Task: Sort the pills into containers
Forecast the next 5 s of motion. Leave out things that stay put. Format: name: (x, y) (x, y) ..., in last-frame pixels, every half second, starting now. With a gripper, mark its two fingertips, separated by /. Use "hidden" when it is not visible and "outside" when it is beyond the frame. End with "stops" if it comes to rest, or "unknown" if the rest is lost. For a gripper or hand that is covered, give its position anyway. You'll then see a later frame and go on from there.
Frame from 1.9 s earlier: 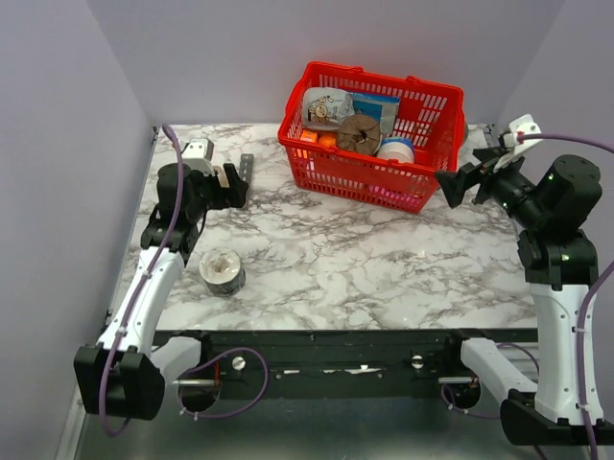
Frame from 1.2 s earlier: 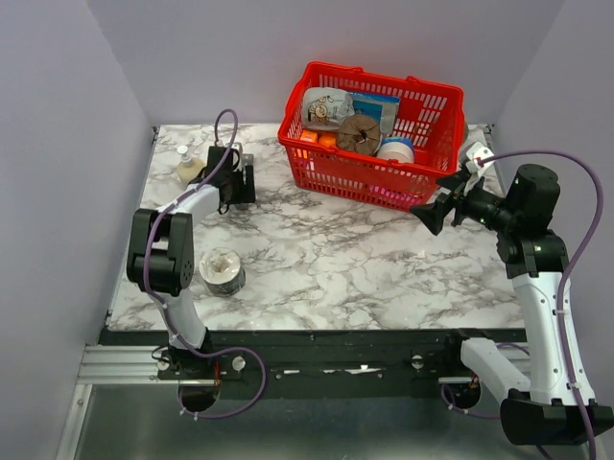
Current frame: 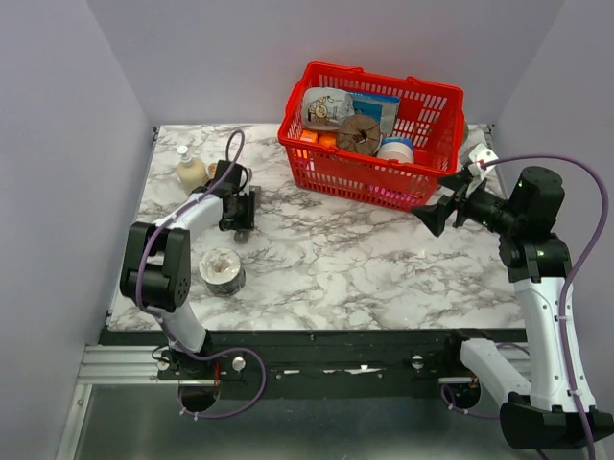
grey weekly pill organizer: (248, 214) (284, 240) (318, 267) (341, 285) stops
robot's left gripper: (242, 228)/(253, 228) (283, 253)/(293, 257) (316, 286)/(318, 298) (321, 276)/(325, 299) (314, 276)/(316, 301) (315, 274)/(317, 297) (309, 266)/(316, 291) (298, 257)/(312, 264) (316, 279)/(320, 279) (320, 284)/(323, 284) (322, 280)/(325, 280)
robot's right gripper: (413, 206)/(438, 179) (412, 213)/(436, 183) (407, 286)/(407, 248) (399, 302)/(391, 267) (375, 305)/(364, 274) (368, 299)/(362, 271) (364, 293)/(359, 265) (363, 294)/(356, 267) (363, 293)/(357, 273) stops

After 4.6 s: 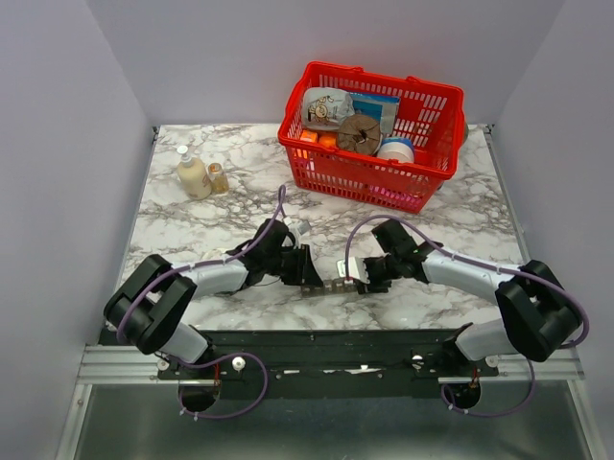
grey weekly pill organizer: (339, 286) (339, 285) (338, 284) (335, 283) (334, 273) (335, 268) (335, 268) (335, 268) (335, 266) (336, 264) (336, 262)
robot's left gripper: (319, 284)/(323, 284) (321, 285)/(324, 285) (320, 285)/(322, 285) (319, 283)/(321, 283) (316, 287)/(317, 287) (313, 289)/(315, 289) (319, 265)/(323, 265) (322, 257)/(326, 257) stops
robot's right gripper: (361, 291)/(358, 276) (361, 290)/(358, 275) (360, 289)/(357, 275) (357, 289)/(355, 276) (358, 288)/(357, 272) (356, 280)/(356, 260) (353, 284)/(355, 259) (351, 286)/(353, 260) (352, 282)/(354, 259) (353, 273)/(357, 253) (359, 258)/(364, 241)

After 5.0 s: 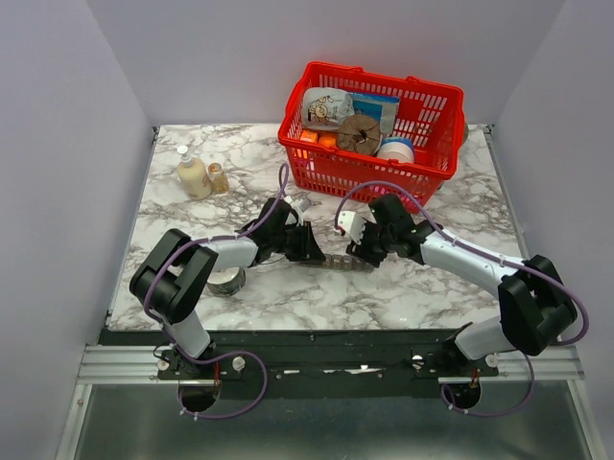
robot's left gripper: (321, 258)/(324, 258) (322, 258)/(324, 258) (322, 258)/(324, 258) (322, 258)/(325, 258) (322, 258)/(325, 258) (323, 259)/(326, 258) (323, 259)/(326, 258) (323, 259)/(326, 258) (321, 258)/(326, 258) (313, 249)/(321, 249) (253, 202)/(281, 210)
robot's right gripper: (359, 258)/(364, 241) (358, 276)/(361, 248) (359, 272)/(363, 247) (358, 261)/(364, 238) (360, 247)/(365, 235) (357, 246)/(363, 230) (353, 239)/(360, 222) (351, 238)/(358, 222) (352, 240)/(361, 217) (363, 266)/(360, 237) (361, 266)/(356, 240)

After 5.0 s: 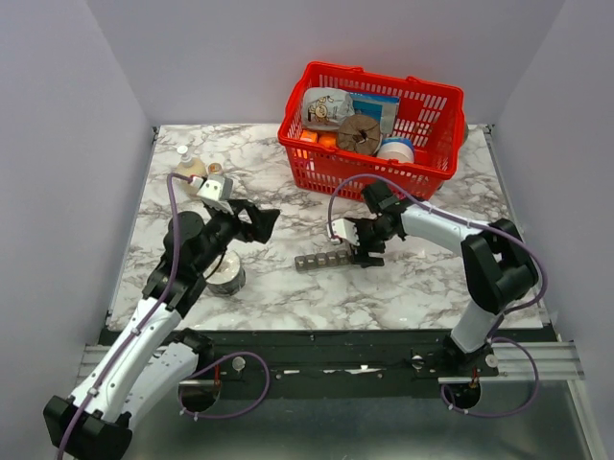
grey weekly pill organizer: (332, 260) (332, 260) (335, 269) stops
robot's left gripper: (251, 201)/(278, 210) (242, 217)/(271, 228) (245, 217)/(273, 230) (247, 218)/(275, 232) (251, 220)/(277, 236) (250, 219)/(277, 236) (251, 221)/(277, 237) stops
robot's right gripper: (362, 266)/(357, 241) (364, 269)/(361, 251) (367, 275)/(364, 261) (372, 276)/(368, 246) (422, 252)/(441, 222) (471, 201)/(498, 201) (449, 157)/(474, 169) (435, 162)/(458, 178) (433, 162)/(453, 177) stops

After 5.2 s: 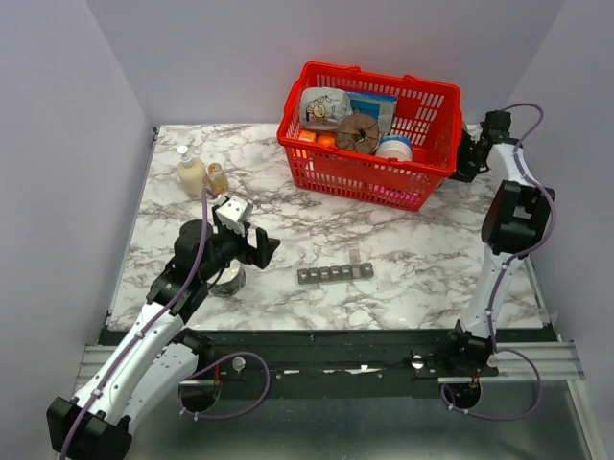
white pill bottle: hidden (444, 187) (443, 209) (414, 235) (366, 255) (360, 253) (357, 255) (353, 262) (344, 272) (334, 272) (329, 270)
robot's left gripper: (253, 224)/(279, 240) (253, 224)/(279, 240) (273, 232)/(293, 254) (327, 259)/(333, 295) (358, 235)/(368, 268) (355, 238)/(364, 266) (354, 249)/(360, 270) (356, 253)/(361, 273) (341, 275)/(346, 294) (326, 271)/(334, 288) (327, 270)/(336, 286)
robot's right gripper: (430, 162)/(447, 177) (431, 172)/(444, 181) (441, 199)/(455, 205) (427, 228)/(441, 228) (375, 250)/(383, 242) (367, 249)/(372, 242) (363, 251)/(368, 245) (363, 254)/(367, 247) (375, 237)/(382, 201) (347, 261)/(349, 236) (335, 267)/(339, 247)

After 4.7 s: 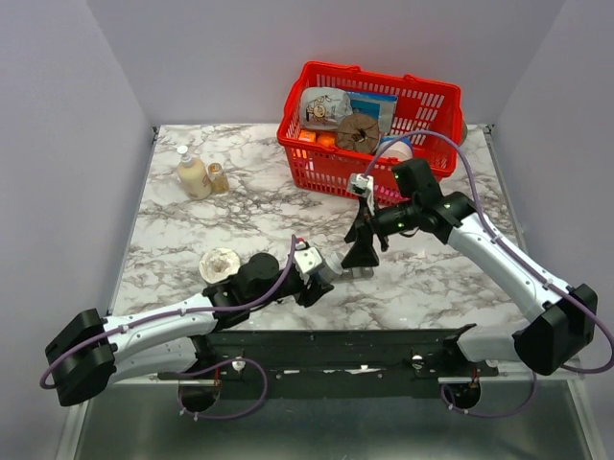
white pill bottle: (330, 270) (328, 269) (328, 268) (325, 286) (327, 286) (324, 263) (323, 263) (324, 272) (324, 279) (325, 278) (324, 269)
robot's left gripper: (326, 270)/(334, 286) (327, 269)/(336, 285) (326, 268)/(335, 284) (328, 287)/(332, 304) (326, 288)/(329, 305) (322, 263)/(329, 281) (322, 256)/(330, 273) (323, 265)/(329, 282) (322, 279)/(326, 297) (322, 276)/(326, 295) (322, 269)/(328, 287)
robot's right gripper: (342, 263)/(345, 240) (334, 266)/(339, 246) (335, 265)/(336, 256) (333, 287)/(326, 273) (337, 290)/(329, 273) (332, 270)/(335, 245) (327, 256)/(334, 243) (327, 265)/(328, 252) (332, 283)/(323, 268) (338, 290)/(325, 262) (326, 267)/(331, 239)

